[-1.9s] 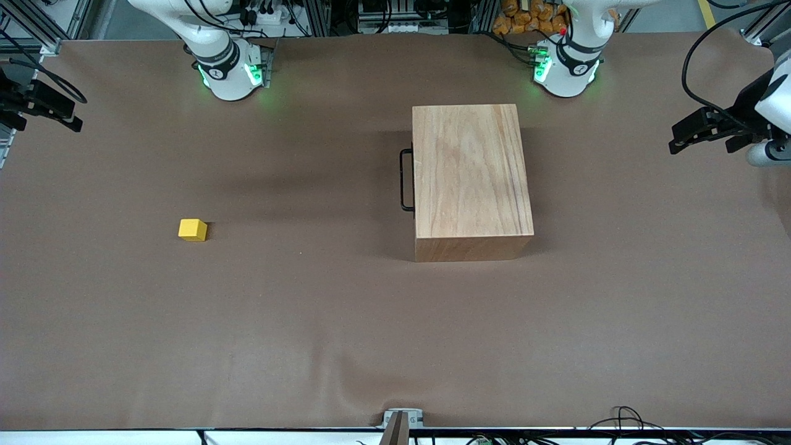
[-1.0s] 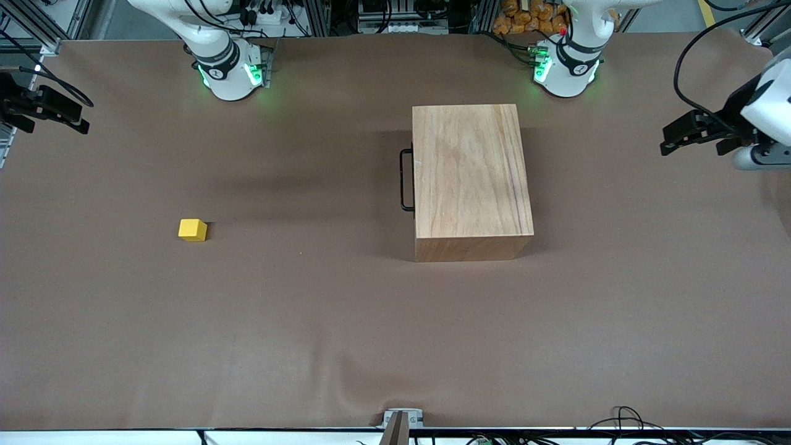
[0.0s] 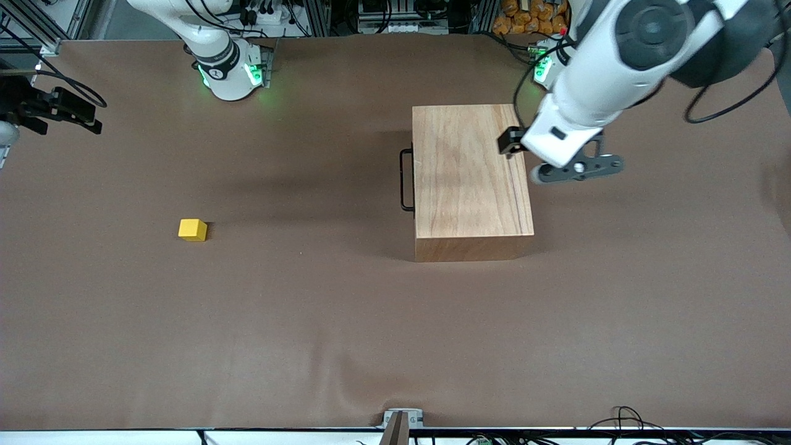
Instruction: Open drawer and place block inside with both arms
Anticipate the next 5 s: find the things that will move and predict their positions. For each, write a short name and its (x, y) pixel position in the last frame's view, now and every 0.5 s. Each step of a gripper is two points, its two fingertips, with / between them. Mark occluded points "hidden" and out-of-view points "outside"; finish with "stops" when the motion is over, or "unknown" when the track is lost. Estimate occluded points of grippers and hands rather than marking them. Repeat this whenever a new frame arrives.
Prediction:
wooden drawer with black handle: (462, 180) (462, 180) (462, 180) (462, 180) (462, 180) (462, 180) (462, 180) (459, 180) (450, 180) (440, 180) (431, 180)
robot's left gripper: (509, 154)/(555, 147) (433, 163)/(475, 153) (383, 169)/(421, 159) (363, 173)/(398, 163) (369, 181)/(402, 172) (369, 181)/(402, 173) (373, 186)/(406, 178) (367, 188)/(399, 181) (355, 191)/(388, 186) (344, 190)/(378, 188) (335, 185)/(369, 183)
robot's right gripper: (49, 130)/(99, 129) (52, 144)/(102, 143) (54, 142)/(103, 141) (55, 140)/(104, 139) (57, 139)/(105, 139) (61, 141)/(109, 140) (60, 144)/(108, 143) stops

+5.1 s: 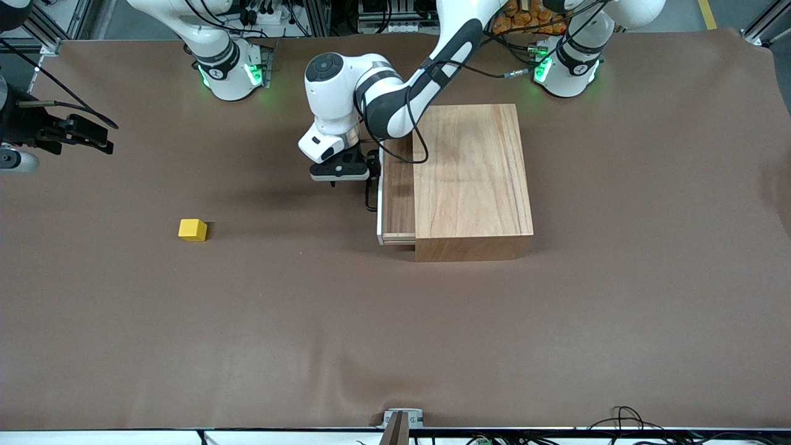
yellow block: (193, 230) (193, 230) (193, 230) (193, 230) (193, 230) (193, 230) (193, 230) (192, 229) (177, 209) (196, 187) (273, 172)
wooden drawer with black handle: (428, 180) (420, 180) (413, 180) stops
robot's left gripper: (333, 183)/(367, 182) (324, 179)/(359, 180) (318, 177)/(353, 178) (310, 172)/(345, 175) (302, 162)/(339, 166) (331, 157)/(375, 156) (407, 173)/(455, 171) (498, 197)/(549, 197) (587, 195)/(640, 200) (649, 171)/(705, 180) (678, 129)/(733, 133)
robot's right gripper: (63, 150)/(110, 149) (75, 158)/(121, 157) (99, 182)/(141, 181) (135, 219)/(172, 219) (162, 241)/(196, 241) (170, 237)/(201, 237) (174, 231)/(205, 232) (180, 235)/(198, 235) (159, 226)/(179, 226) (172, 188)/(197, 184) (274, 167)/(298, 162)

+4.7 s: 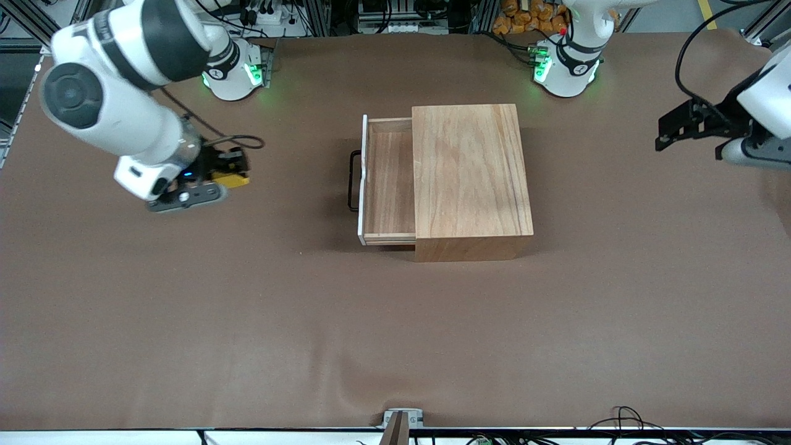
yellow block: (231, 176) (310, 169) (385, 163) (390, 175) (387, 181) (384, 182) stops
robot's left gripper: (659, 147)/(714, 155) (681, 126)/(736, 130) (682, 115)/(737, 119) (688, 114)/(743, 117) (690, 119)/(745, 121) stops
robot's right gripper: (219, 178)/(243, 173) (316, 166)/(340, 163) (374, 159)/(396, 161) (380, 172)/(401, 175) (374, 177)/(400, 181) (371, 167)/(409, 171) (328, 158)/(369, 164) (249, 163)/(295, 166) (151, 174)/(197, 177) (72, 149)/(124, 146) (40, 138)/(94, 134)

